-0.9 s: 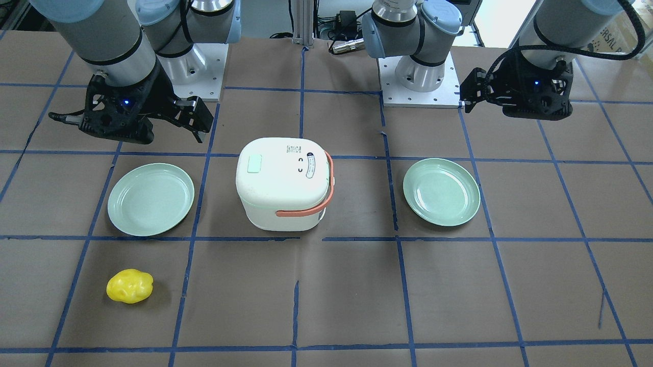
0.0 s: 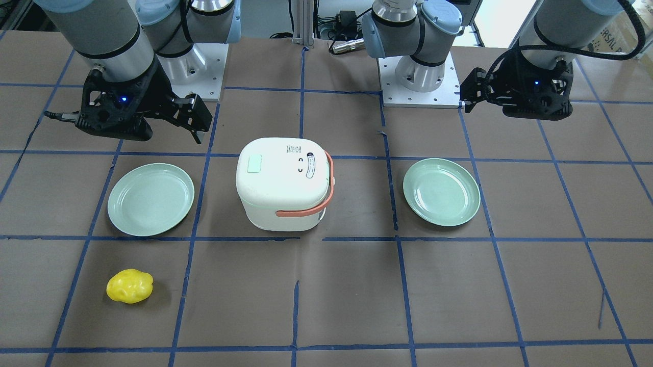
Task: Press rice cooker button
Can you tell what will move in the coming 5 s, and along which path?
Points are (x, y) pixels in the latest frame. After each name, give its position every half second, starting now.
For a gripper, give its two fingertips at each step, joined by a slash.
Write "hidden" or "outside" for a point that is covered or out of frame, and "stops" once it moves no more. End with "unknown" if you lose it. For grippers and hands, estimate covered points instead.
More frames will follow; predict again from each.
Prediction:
robot's right gripper: (199, 139)/(149, 133) (205, 140)/(155, 135) (254, 142)/(212, 138) (250, 143)/(247, 142) (252, 151)/(252, 151) (254, 159)/(253, 159) (254, 161)/(254, 161) (254, 161)/(254, 161) (256, 161)/(234, 159) (219, 165)/(173, 163) (196, 158)/(146, 155)

